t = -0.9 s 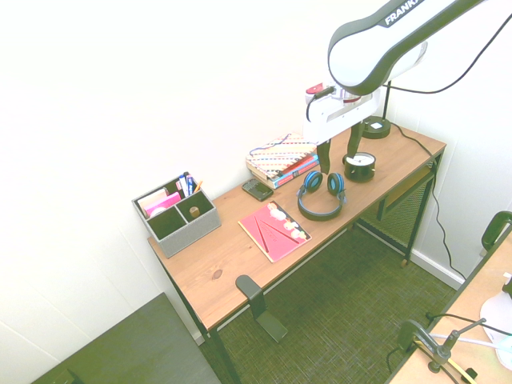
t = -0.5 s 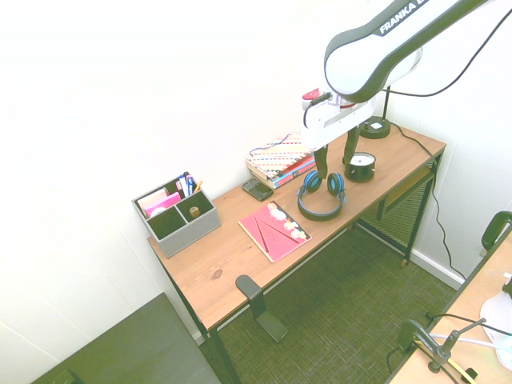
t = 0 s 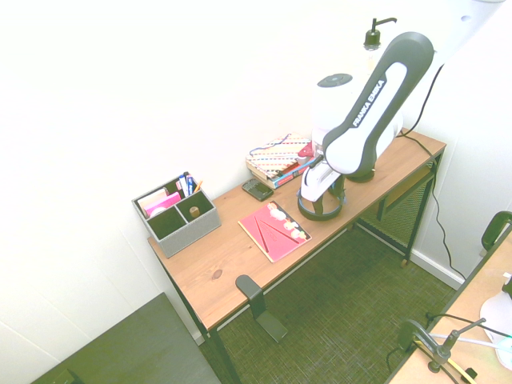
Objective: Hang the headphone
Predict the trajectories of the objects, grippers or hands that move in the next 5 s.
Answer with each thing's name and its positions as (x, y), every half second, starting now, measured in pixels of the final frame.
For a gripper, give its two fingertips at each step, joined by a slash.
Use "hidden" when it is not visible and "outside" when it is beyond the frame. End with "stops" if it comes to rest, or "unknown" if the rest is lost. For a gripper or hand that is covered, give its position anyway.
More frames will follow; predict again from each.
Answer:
black and blue headphones: (322, 195) (322, 195) (322, 195) (323, 195) (327, 193) (328, 205) (322, 243) (315, 282) (307, 301) (298, 311) (290, 320)
robot gripper: (319, 215)/(338, 197) (316, 217)/(332, 201) (313, 218)/(326, 204) (311, 219)/(321, 208) (313, 216)/(319, 209) (310, 227)/(314, 223) (298, 264)/(302, 260) (285, 301)/(290, 297) (275, 320)/(280, 316) (267, 329)/(273, 325) (259, 328)/(271, 319)

